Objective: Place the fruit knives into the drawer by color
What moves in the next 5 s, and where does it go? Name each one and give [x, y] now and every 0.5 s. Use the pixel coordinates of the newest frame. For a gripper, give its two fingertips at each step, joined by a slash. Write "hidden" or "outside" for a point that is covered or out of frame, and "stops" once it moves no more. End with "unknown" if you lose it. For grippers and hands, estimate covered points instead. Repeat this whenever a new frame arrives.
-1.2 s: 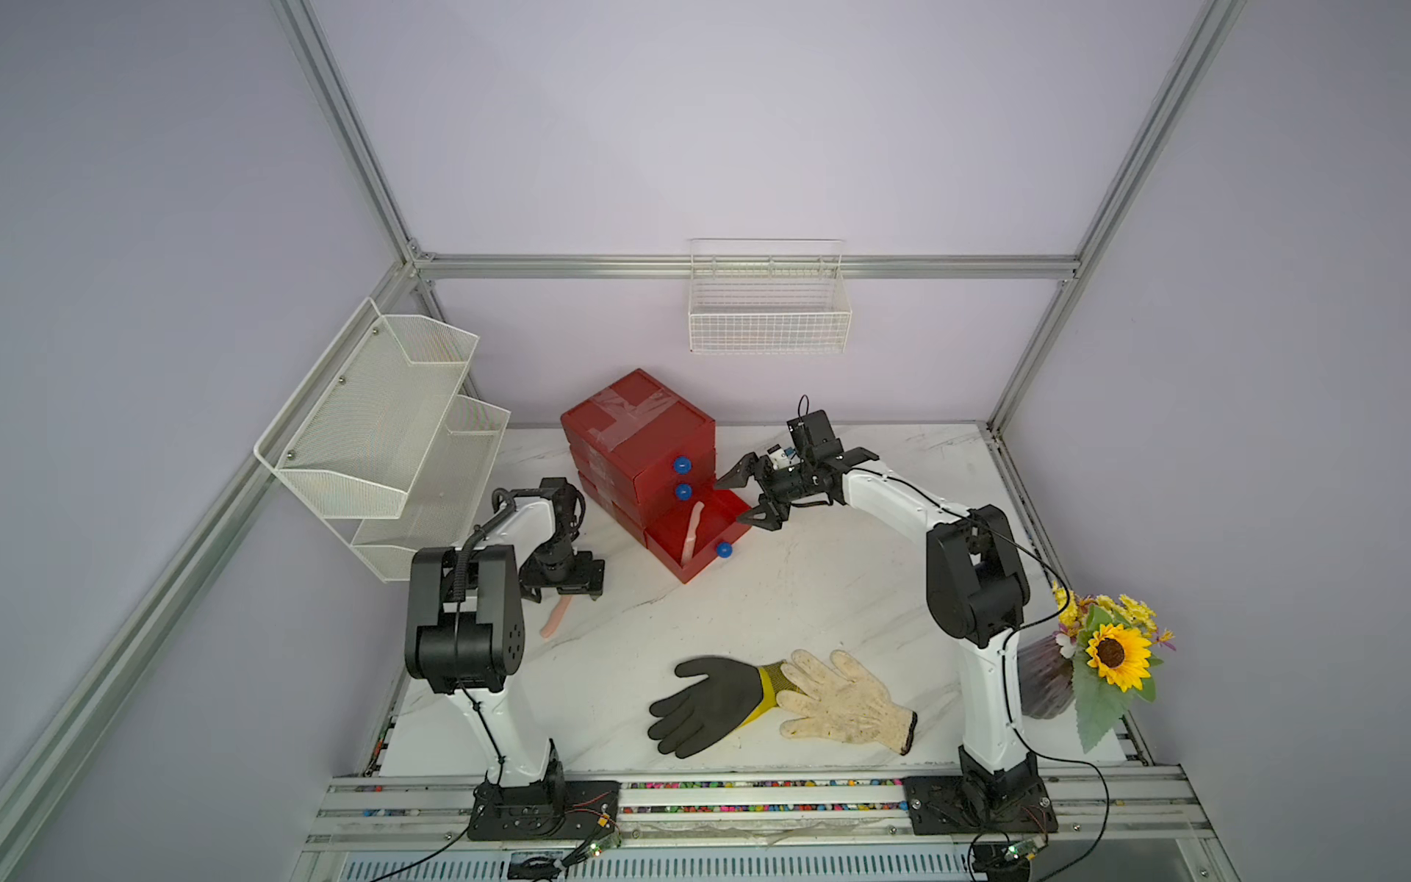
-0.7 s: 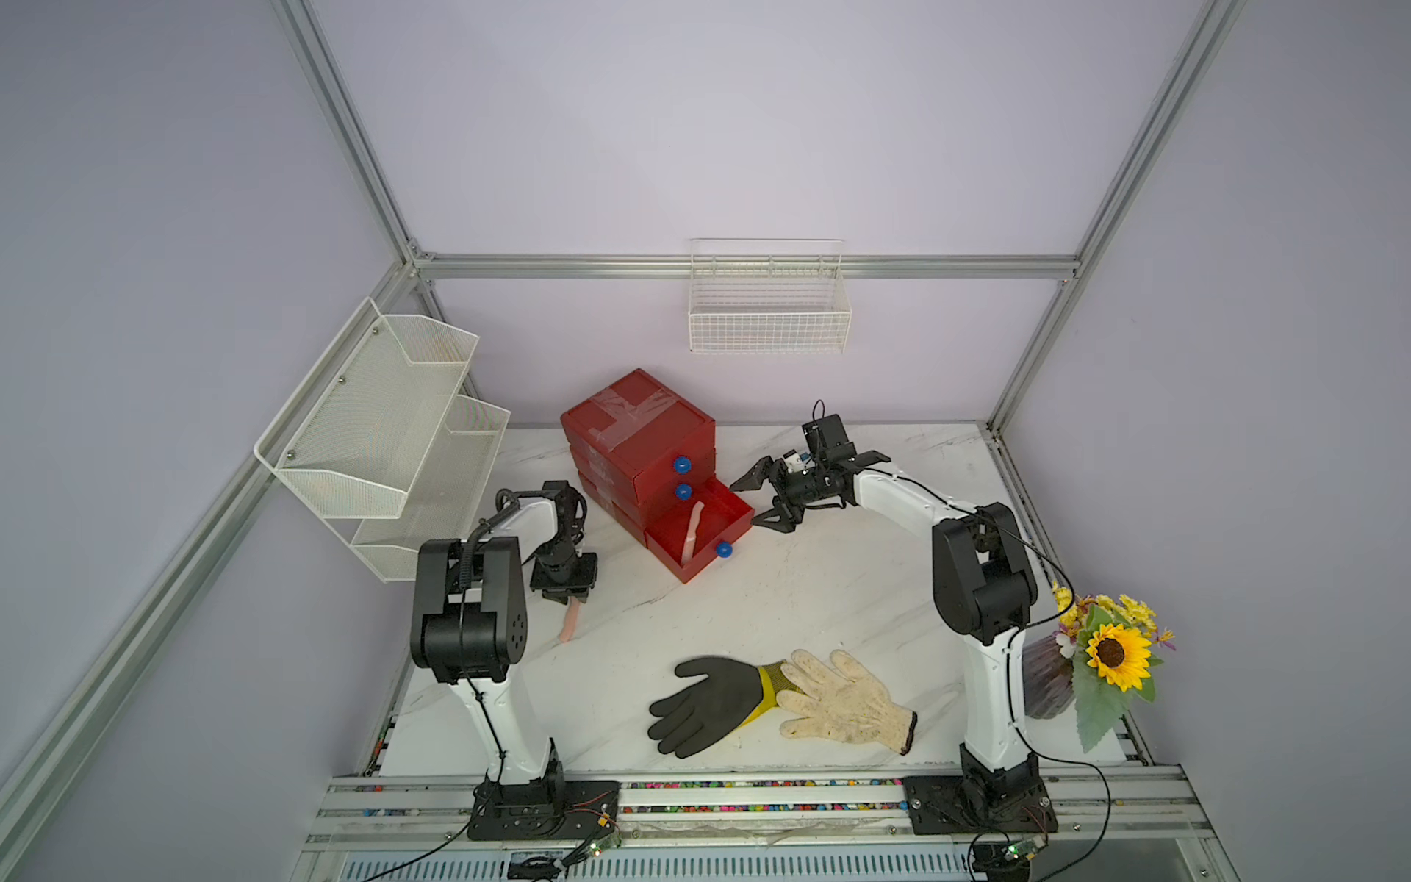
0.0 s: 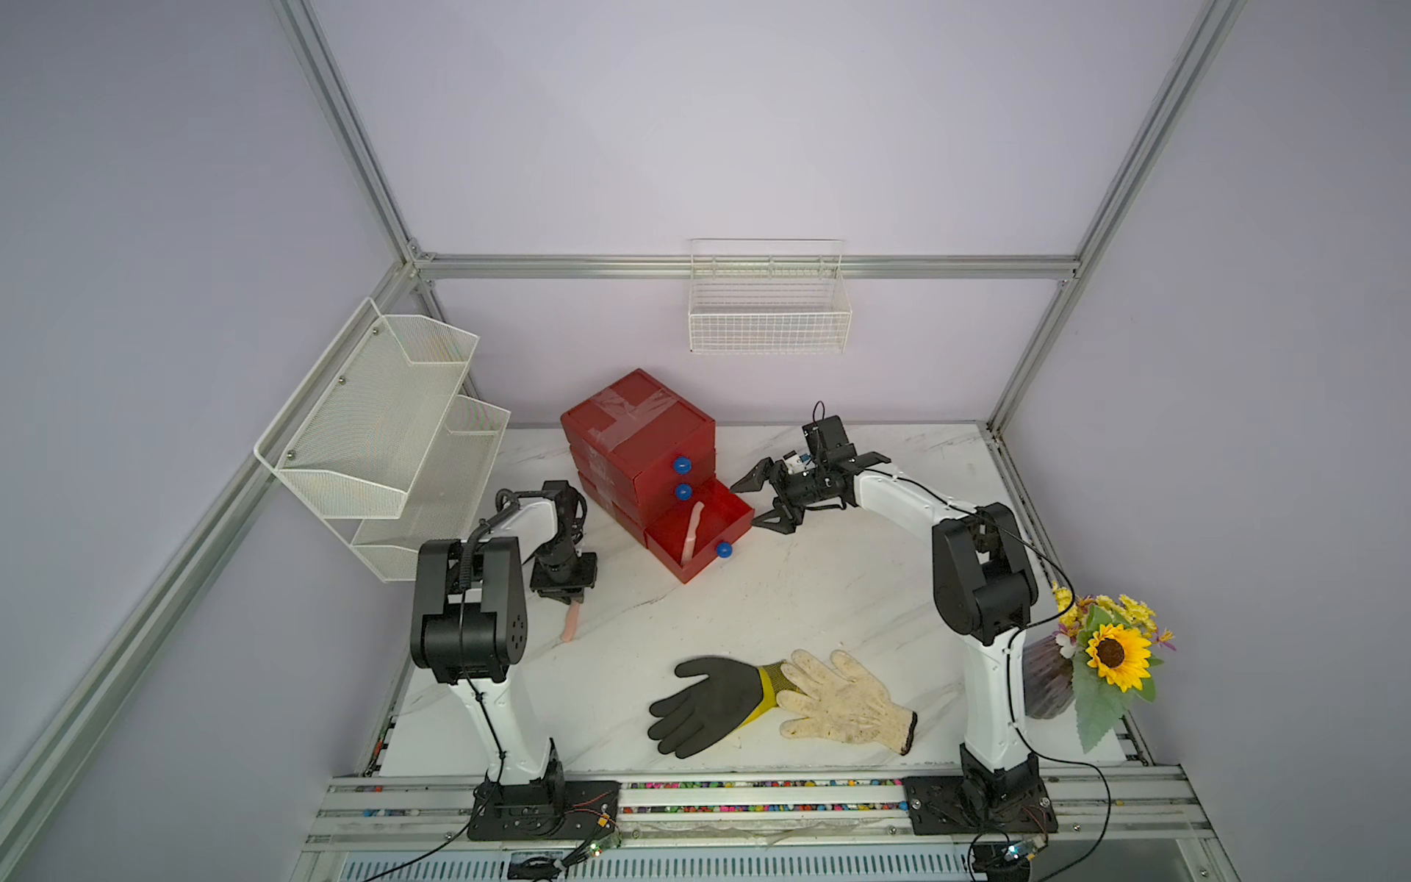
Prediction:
pink fruit knife: [573, 617] [580, 617] [588, 614] [620, 619] [663, 546] [684, 528] [693, 533] [702, 526] [697, 520] [688, 514] hidden
pink fruit knife: [692, 531] [692, 531] [692, 531] [692, 531] [692, 531] [692, 531] [698, 528] [711, 520] [710, 513] [703, 505] hidden
red drawer with blue knob: [697, 529] [697, 529] [697, 529] [697, 529] [697, 529] [697, 529] [700, 528] [706, 523] [702, 517] [680, 503] [653, 487]
robot's left gripper: [573, 602]/[581, 601] [579, 603]/[587, 603] [589, 596]/[597, 595] [624, 601]/[632, 603] [672, 524]/[679, 527] [691, 507]/[698, 510] [697, 487]/[733, 503] [678, 406]/[680, 406] [652, 426]/[653, 426] stops
robot's right gripper: [731, 490]/[751, 523] [734, 506]/[754, 539] [718, 522]/[740, 554] [723, 532]/[745, 563] [758, 516]/[777, 550] [772, 514]/[790, 548] [777, 525]/[784, 540] [778, 540]/[778, 541] [763, 531]/[763, 533] [702, 508]/[702, 509] [680, 490]/[680, 491]

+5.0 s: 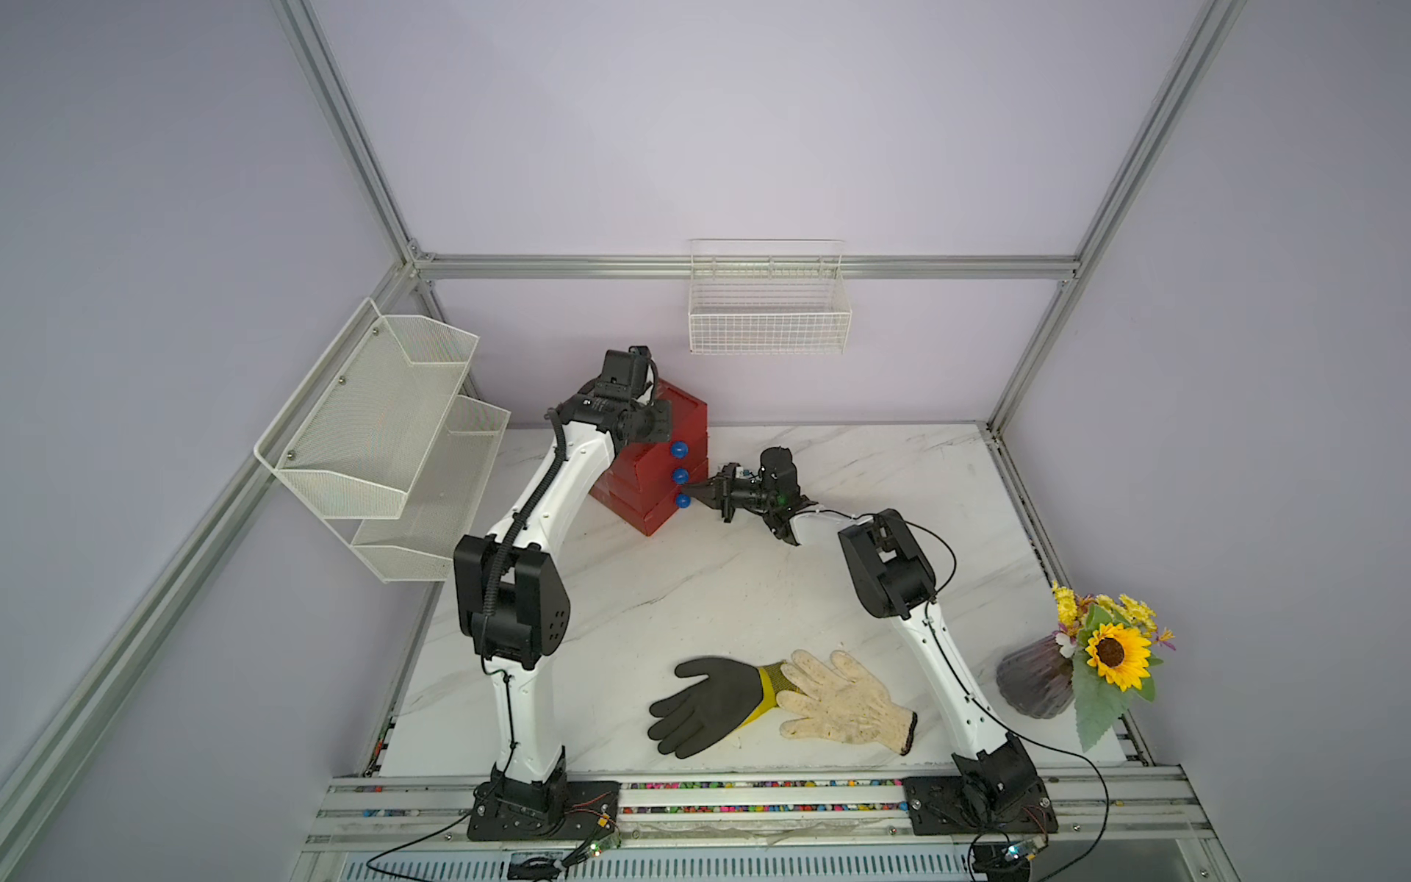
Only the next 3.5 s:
robot's left gripper: [658, 425]/[659, 425] [590, 441]/[652, 451] [520, 542]/[582, 538] [535, 553]/[590, 550] [528, 546]/[583, 539] stops
robot's right gripper: [681, 489]/[681, 490] [737, 407]/[742, 447] [805, 452]/[839, 472] [811, 453]/[849, 468] [834, 483]/[878, 484] [902, 489]/[954, 489] [909, 533]/[960, 535] [918, 516]/[970, 520]

